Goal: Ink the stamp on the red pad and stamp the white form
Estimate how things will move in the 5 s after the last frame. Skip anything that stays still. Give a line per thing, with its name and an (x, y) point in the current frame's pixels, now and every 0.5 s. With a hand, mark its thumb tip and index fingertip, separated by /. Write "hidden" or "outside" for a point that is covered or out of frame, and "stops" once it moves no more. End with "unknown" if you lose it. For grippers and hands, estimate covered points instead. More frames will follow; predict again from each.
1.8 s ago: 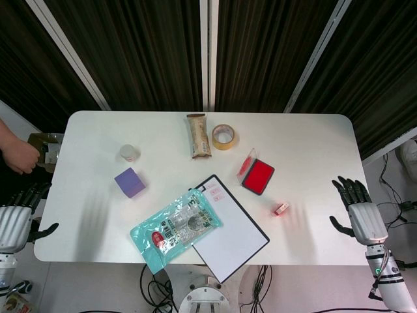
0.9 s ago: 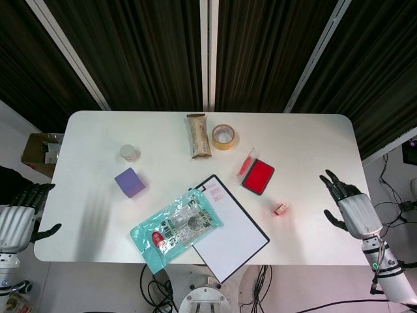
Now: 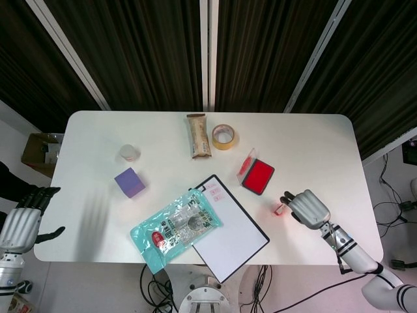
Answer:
small red and white stamp: (281, 209) (281, 209) (281, 209) (281, 209) (277, 201) (273, 189) (270, 182) (264, 180) (262, 179) (261, 177) (259, 176)
right robot hand: (291, 213)/(281, 200) (285, 213)/(275, 201) (283, 212)/(273, 202) (282, 212)/(274, 203) (280, 205)/(273, 197) (276, 194)/(270, 186) (271, 186)/(265, 179) (265, 183)/(259, 176) (263, 182)/(257, 175) (261, 180)/(256, 173) (259, 180)/(254, 173)
human hand: outside (8, 177)/(3, 183) (8, 186)/(4, 194) outside outside (5, 136)/(2, 144) outside outside outside outside outside

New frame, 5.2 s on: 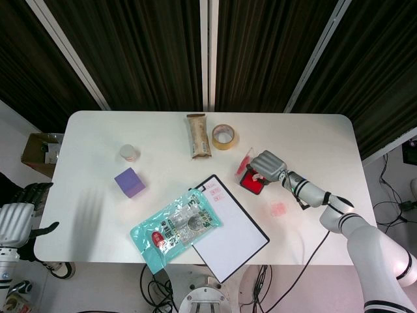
small red and white stamp: (259, 177) (259, 177) (259, 175) (252, 194) (233, 203) (231, 198) (227, 200) stops
left robot hand: (58, 223)/(53, 184) (57, 224)/(51, 184) (59, 224)/(53, 185) (59, 226)/(53, 186) (55, 227)/(48, 188) (53, 226)/(45, 187) stops
right robot hand: (258, 180)/(253, 173) (258, 180)/(253, 173) (259, 179)/(255, 172) (253, 198)/(248, 191) (234, 207)/(229, 200) (231, 202)/(226, 195) (228, 203)/(222, 197) stops

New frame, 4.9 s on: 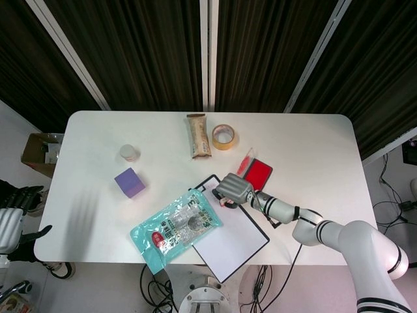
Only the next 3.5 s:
small red and white stamp: (225, 201) (225, 201) (222, 198) (251, 203) (271, 205) (276, 208) stops
left robot hand: (51, 226)/(43, 186) (51, 226)/(42, 187) (53, 226)/(44, 187) (56, 227)/(49, 188) stops
right robot hand: (225, 204)/(220, 198) (225, 204)/(220, 198) (223, 202)/(217, 196) (251, 207)/(247, 201) (271, 209)/(267, 203) (276, 211)/(271, 205) (276, 212)/(269, 204) (277, 212)/(264, 197)

